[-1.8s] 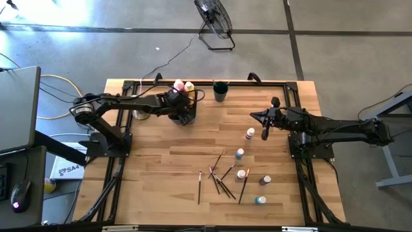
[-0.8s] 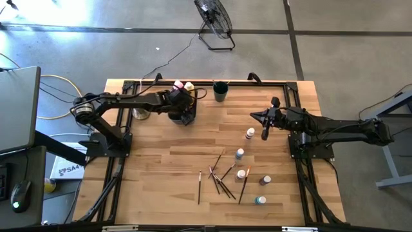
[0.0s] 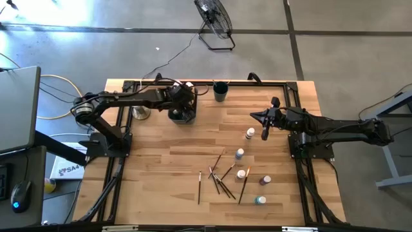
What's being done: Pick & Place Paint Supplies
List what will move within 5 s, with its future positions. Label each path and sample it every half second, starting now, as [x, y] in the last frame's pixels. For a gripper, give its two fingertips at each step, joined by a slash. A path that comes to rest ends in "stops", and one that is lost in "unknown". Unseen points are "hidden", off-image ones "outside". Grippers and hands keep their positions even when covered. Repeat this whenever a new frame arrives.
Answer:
robot's left gripper: [187, 99]/[192, 108] [190, 95]/[195, 105] [191, 98]/[196, 106] [193, 102]/[194, 103] [195, 100]/[195, 100] [191, 107]/[191, 107] [171, 117]/[171, 117] [164, 123]/[164, 123] [164, 124]/[164, 124] [163, 119]/[163, 119] [162, 118]/[162, 118]

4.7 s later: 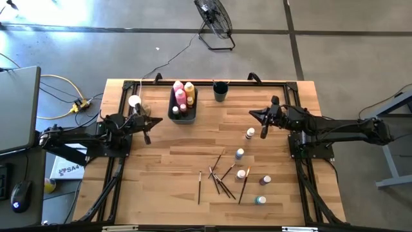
robot's right gripper: [249, 112]/[249, 112] [249, 111]/[249, 111] [247, 112]/[247, 112] [240, 124]/[240, 124] [242, 143]/[242, 143] [237, 163]/[237, 163] [236, 178]/[236, 178] [235, 183]/[235, 183] [239, 183]/[239, 183] [242, 184]/[242, 184] [244, 179]/[244, 179]

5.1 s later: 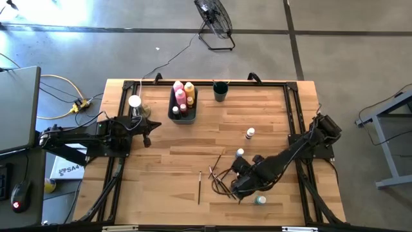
robot's right gripper: [242, 176]/[243, 175] [240, 177]/[247, 171] [241, 176]/[247, 170] [238, 174]/[244, 168] [238, 174]/[244, 168] [240, 176]/[245, 170] [241, 176]/[245, 172] [241, 177]/[244, 173] [241, 177]/[244, 173] [238, 172]/[241, 168] [226, 164]/[229, 160]

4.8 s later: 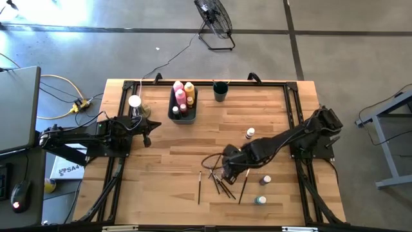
brown paint bottle: [226, 171] [219, 155] [218, 137] [220, 127] [222, 122] [224, 125] [225, 127] [225, 128] stops
robot's right gripper: [230, 169]/[232, 165] [222, 153]/[224, 149] [220, 134]/[223, 131] [220, 123]/[223, 120] [222, 125]/[224, 121] [225, 129]/[228, 125] [226, 129]/[229, 125] [229, 130]/[232, 126] [227, 130]/[231, 125] [225, 131]/[230, 124] [237, 132]/[243, 125]

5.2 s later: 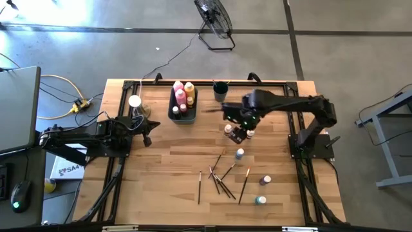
robot's right gripper: [243, 136]/[249, 129] [246, 143]/[255, 136] [253, 152]/[263, 149] [248, 164]/[257, 160] [247, 168]/[255, 165] [246, 170]/[252, 167] [246, 170]/[253, 168] [245, 170]/[252, 167] [245, 169]/[251, 166] [243, 167]/[249, 163] [243, 162]/[246, 159]

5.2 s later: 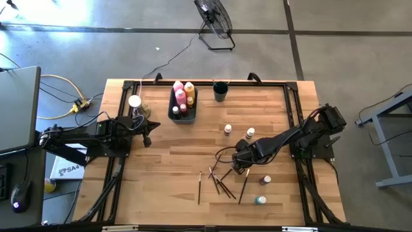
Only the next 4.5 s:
robot's right gripper: [243, 160]/[245, 159] [239, 158]/[239, 158] [234, 153]/[234, 153] [231, 148]/[231, 148] [227, 145]/[227, 145] [231, 151]/[231, 151] [252, 145]/[252, 145] [255, 137]/[255, 137] [256, 136]/[257, 136] [251, 131]/[251, 131]

